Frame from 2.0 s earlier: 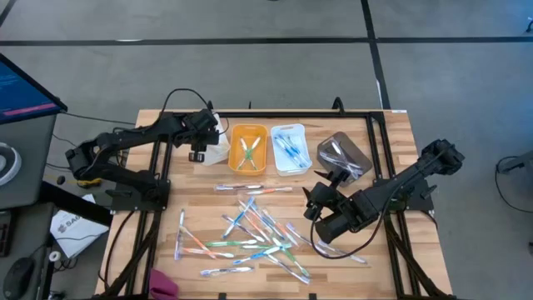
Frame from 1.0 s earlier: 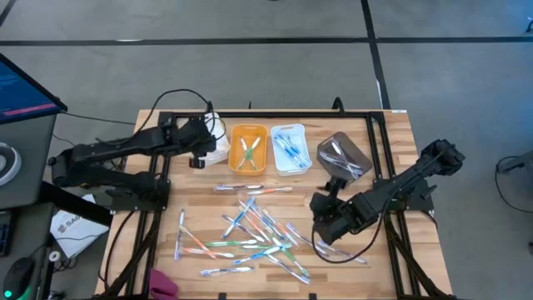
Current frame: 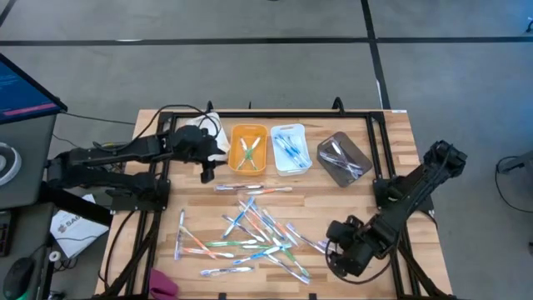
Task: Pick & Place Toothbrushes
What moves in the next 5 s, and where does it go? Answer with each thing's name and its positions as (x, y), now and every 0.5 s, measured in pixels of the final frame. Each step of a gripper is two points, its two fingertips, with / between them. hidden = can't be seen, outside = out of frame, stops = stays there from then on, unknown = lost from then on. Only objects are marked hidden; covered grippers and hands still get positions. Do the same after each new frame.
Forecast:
purple and white toothbrush: (341, 253) (341, 253) (341, 253) (341, 253) (341, 253) hidden (351, 242) (348, 210) (343, 169) (346, 153) (346, 157)
robot's left gripper: (225, 155)/(226, 163) (227, 164)/(228, 172) stops
robot's right gripper: (329, 256)/(335, 240) (342, 255)/(347, 238) (338, 261)/(341, 244) (336, 260)/(340, 244) (336, 254)/(341, 240) (340, 243)/(340, 243) (346, 238)/(346, 238) (343, 202)/(343, 202) (333, 158)/(333, 158) (342, 151)/(342, 151) (337, 155)/(337, 155)

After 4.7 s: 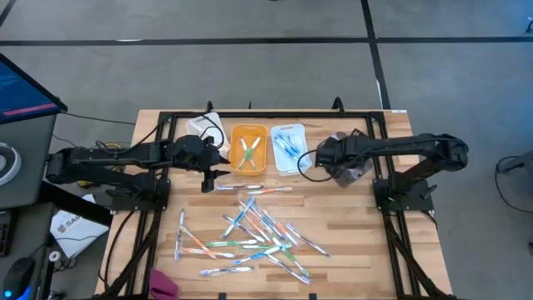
purple and white toothbrush: (347, 154) (344, 158) (343, 160) stops
robot's left gripper: (230, 163)/(230, 172) (230, 163)/(230, 172) (230, 165)/(230, 174) (230, 165)/(230, 174) (230, 166)/(230, 174) (242, 180)/(240, 189) (252, 189)/(249, 198) (270, 190)/(267, 198) (274, 186)/(274, 194) (272, 182)/(272, 188) (272, 187)/(272, 194)
robot's right gripper: (344, 151)/(344, 151) (337, 158)/(337, 158) (335, 160)/(336, 158) (333, 160)/(339, 153) (319, 176)/(324, 166) (301, 210)/(304, 199) (296, 212)/(298, 201) stops

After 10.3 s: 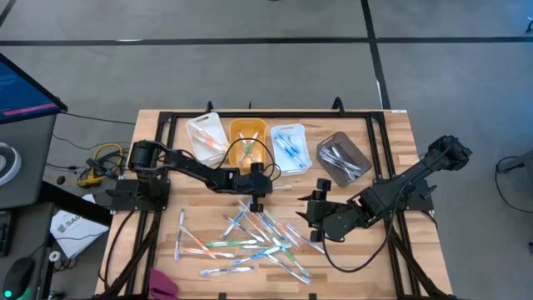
orange and white toothbrush: (268, 188) (268, 187) (264, 183) (255, 175) (234, 159) (213, 142) (211, 142) (213, 139) stops
robot's left gripper: (271, 187)/(271, 188) (272, 187)/(272, 187) (272, 183)/(272, 183) (251, 173)/(251, 173) (223, 134)/(223, 134) (212, 134)/(212, 134) (207, 133)/(207, 133) (214, 141)/(214, 142) (212, 136)/(212, 136) (217, 134)/(217, 135) (225, 153)/(224, 157)

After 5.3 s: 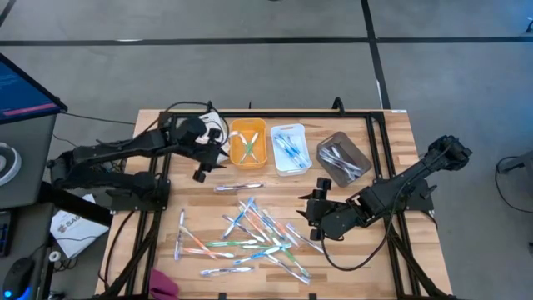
purple and white toothbrush: (239, 187) (239, 187) (239, 187) (239, 187) (239, 187) (239, 187) (238, 189) (236, 189) (236, 185) (240, 191) (258, 194)
robot's left gripper: (229, 159)/(226, 168) (232, 189)/(229, 198) (222, 183)/(222, 192) (221, 185)/(221, 194) (223, 184)/(223, 193) (225, 184)/(224, 193) (225, 188)/(224, 193) (225, 190)/(225, 190) (225, 187)/(225, 187) (238, 190)/(238, 190) (257, 194)/(257, 194)
robot's right gripper: (297, 210)/(299, 199) (297, 210)/(299, 199) (297, 210)/(299, 199) (297, 210)/(299, 198) (297, 210)/(299, 198) (297, 210)/(299, 198) (295, 211)/(297, 199) (294, 211)/(296, 199) (294, 211)/(296, 199) (291, 207)/(294, 195) (284, 200)/(287, 189)

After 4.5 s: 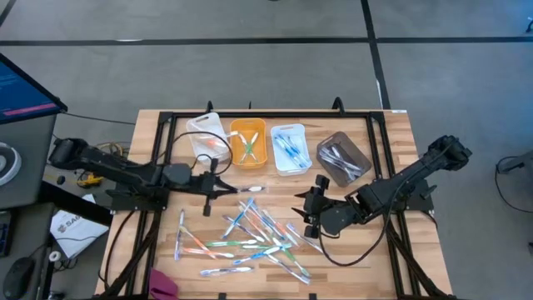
purple and white toothbrush: (240, 191) (258, 194) (269, 195) (269, 194) (269, 194) (269, 195) (269, 195) (270, 196) (288, 184) (310, 168) (328, 156)
robot's left gripper: (238, 190)/(238, 190) (257, 194)/(257, 194) (269, 195)/(269, 196) (270, 195)/(270, 195) (270, 195)/(270, 195) (270, 195)/(270, 195) (269, 195)/(269, 195) (270, 189)/(269, 195) (266, 185)/(265, 199) (264, 187)/(263, 199) (263, 185)/(263, 195)
robot's right gripper: (291, 207)/(294, 195) (284, 200)/(287, 189) (284, 200)/(287, 190) (269, 211)/(270, 200) (275, 212)/(276, 204) (271, 201)/(273, 192) (268, 199)/(269, 193) (270, 198)/(271, 195) (297, 177)/(298, 175) (335, 149)/(336, 148) (336, 151)/(337, 150)

